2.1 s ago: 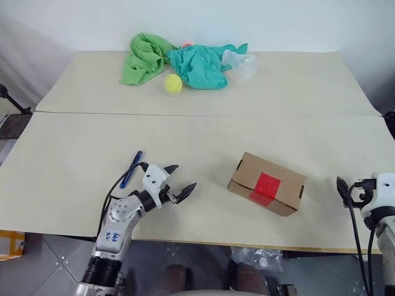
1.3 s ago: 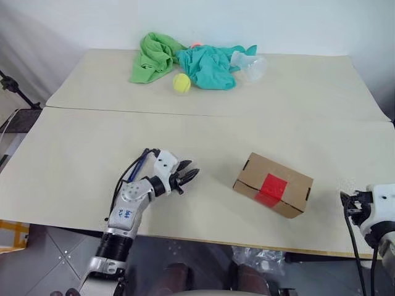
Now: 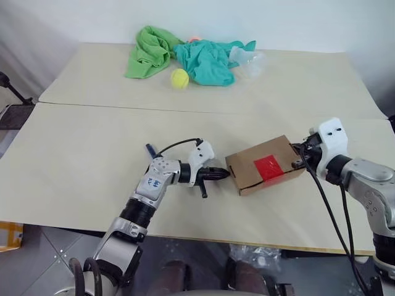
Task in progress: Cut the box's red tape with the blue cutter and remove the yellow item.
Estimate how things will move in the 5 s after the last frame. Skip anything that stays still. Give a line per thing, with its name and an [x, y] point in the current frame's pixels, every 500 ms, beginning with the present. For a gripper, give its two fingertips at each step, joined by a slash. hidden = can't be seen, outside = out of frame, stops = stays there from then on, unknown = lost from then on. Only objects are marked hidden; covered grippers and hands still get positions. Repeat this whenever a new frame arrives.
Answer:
cardboard box with red tape: [265, 165] [262, 164] [261, 165] [259, 164] [260, 164] [261, 165] [260, 165] [260, 169] [261, 178] stops
left gripper: [229, 173]/[230, 175] [231, 168]/[232, 170] [233, 158]/[235, 160] [232, 155]/[233, 156] [221, 148]/[222, 150] [210, 141]/[211, 143] [221, 138]/[222, 140] [228, 152]/[228, 154] [226, 160]/[227, 163] [216, 149]/[221, 158] [186, 127]/[204, 141]
right gripper: [291, 146]/[293, 144] [285, 153]/[286, 151] [281, 167]/[283, 165] [282, 171]/[283, 169] [293, 177]/[295, 175] [305, 183]/[307, 181] [285, 191]/[287, 189] [282, 192]/[283, 190] [292, 201]/[295, 197] [313, 194]/[325, 183] [296, 161]/[319, 141]

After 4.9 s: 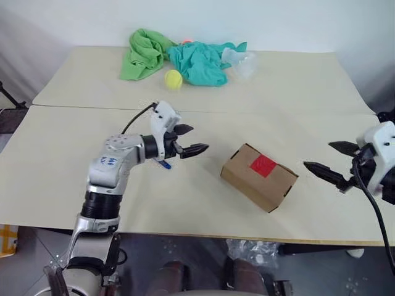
cardboard box with red tape: [259, 178] [263, 179] [265, 179] [265, 179] [265, 179] [266, 180] [267, 180] [263, 179] [257, 178] [251, 176] [253, 181]
blue cutter: [156, 157] [160, 155] [162, 155] [162, 155] [162, 155] [163, 155] [161, 156] [156, 158] [149, 161] [143, 165] [160, 164]
left gripper: [194, 128]/[209, 146] [154, 123]/[181, 122] [139, 152]/[162, 150] [146, 157]/[166, 153] [148, 158]/[167, 154] [154, 159]/[168, 155] [157, 160]/[167, 157] [155, 161]/[160, 160] [148, 164]/[153, 163] [141, 166]/[145, 166] [158, 168]/[162, 168]
right gripper: [303, 163]/[328, 144] [269, 154]/[283, 130] [264, 154]/[273, 131] [263, 156]/[272, 133] [263, 160]/[272, 137] [264, 160]/[272, 138] [263, 160]/[272, 138] [263, 161]/[272, 139] [263, 161]/[272, 138] [262, 161]/[272, 138] [257, 159]/[266, 134]

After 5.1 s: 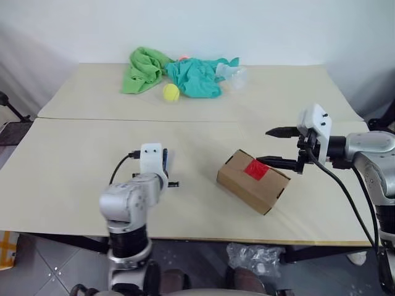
cardboard box with red tape: [253, 182] [247, 180] [244, 179] [242, 179] [242, 181] [242, 182] [244, 181] [247, 178] stops
blue cutter: [164, 163] [163, 180] [172, 204] [176, 213] [177, 215] [178, 219] [180, 221] stops
left gripper: [161, 168]/[165, 168] [158, 183]/[161, 185] [165, 204]/[166, 207] [169, 212]/[170, 215] [172, 214]/[173, 218] [174, 219]/[175, 222] [175, 220]/[176, 223] [177, 219]/[178, 222] stops
right gripper: [256, 158]/[265, 133] [229, 177]/[235, 149] [200, 203]/[200, 171] [189, 214]/[188, 189] [191, 215]/[192, 206] [194, 216]/[194, 213] [196, 215]/[196, 212] [197, 216]/[197, 213] [199, 216]/[199, 213] [194, 217]/[195, 214] [187, 217]/[188, 214]

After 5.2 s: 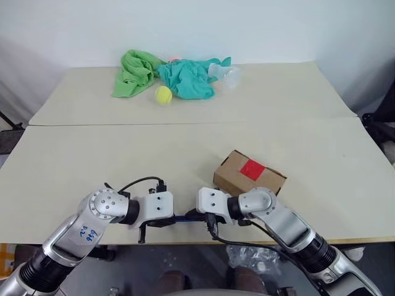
cardboard box with red tape: [249, 177] [256, 176] [262, 172] stops
blue cutter: [181, 218] [187, 210] [193, 198] [200, 189] [206, 181] [212, 181] [218, 177] [218, 173] [216, 168] [220, 160] [233, 146]
left gripper: [178, 218]/[179, 221] [184, 209]/[185, 213] [187, 198]/[188, 202] [192, 190]/[193, 194] [199, 183]/[201, 187] [204, 181]/[206, 185] [209, 177]/[211, 182] [207, 174]/[210, 183] [202, 170]/[208, 186] [191, 164]/[202, 183] [185, 160]/[199, 178]
right gripper: [185, 217]/[185, 214] [195, 206]/[195, 204] [205, 191]/[205, 188] [214, 182]/[216, 175] [223, 176]/[230, 163] [228, 181]/[241, 160] [224, 182]/[236, 162] [222, 177]/[231, 162] [223, 170]/[227, 161] [227, 161]/[229, 156] [238, 148]/[241, 143]

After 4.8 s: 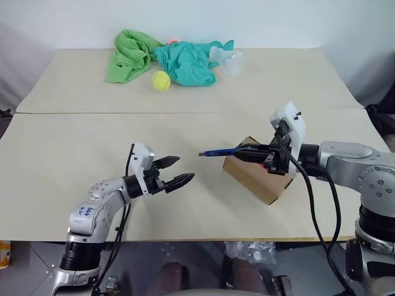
cardboard box with red tape: [260, 170] [260, 170] [263, 170] [265, 171] [266, 171] [266, 171] [267, 171] [267, 172] [268, 174] [269, 175] [272, 176]
blue cutter: [228, 152] [240, 137] [263, 132] [284, 134] [290, 138] [289, 143] [288, 148] [290, 151] [294, 153] [296, 154] [300, 157]
left gripper: [180, 158]/[195, 175] [192, 163]/[205, 184] [220, 158]/[228, 172] [248, 154]/[249, 158] [253, 156]/[254, 159] [253, 157]/[254, 159] [253, 157]/[254, 160] [254, 158]/[254, 160] [255, 158]/[255, 161] [258, 159]/[258, 162] [262, 161]/[263, 163]
right gripper: [233, 154]/[236, 149] [246, 139]/[250, 134] [269, 137]/[274, 131] [291, 139]/[296, 133] [296, 143]/[301, 137] [293, 147]/[298, 142] [292, 153]/[296, 147] [293, 154]/[298, 149] [297, 156]/[301, 151] [300, 157]/[304, 151] [305, 160]/[309, 154]

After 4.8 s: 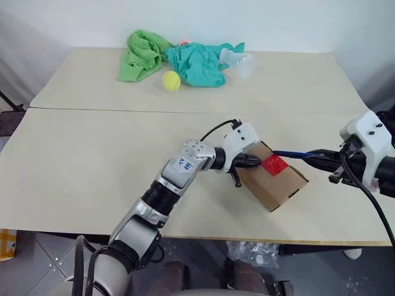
blue cutter: [298, 155] [303, 159] [302, 159] [302, 161] [300, 160] [302, 161] [304, 162] [298, 157] [299, 157] [302, 159] [304, 162]
right gripper: [302, 158]/[306, 152] [308, 163]/[313, 157] [307, 163]/[312, 157] [309, 167]/[314, 162] [307, 168]/[314, 162] [311, 169]/[318, 163] [315, 173]/[321, 165] [308, 166]/[314, 159] [309, 167]/[315, 160] [313, 170]/[318, 163] [316, 176]/[322, 167]

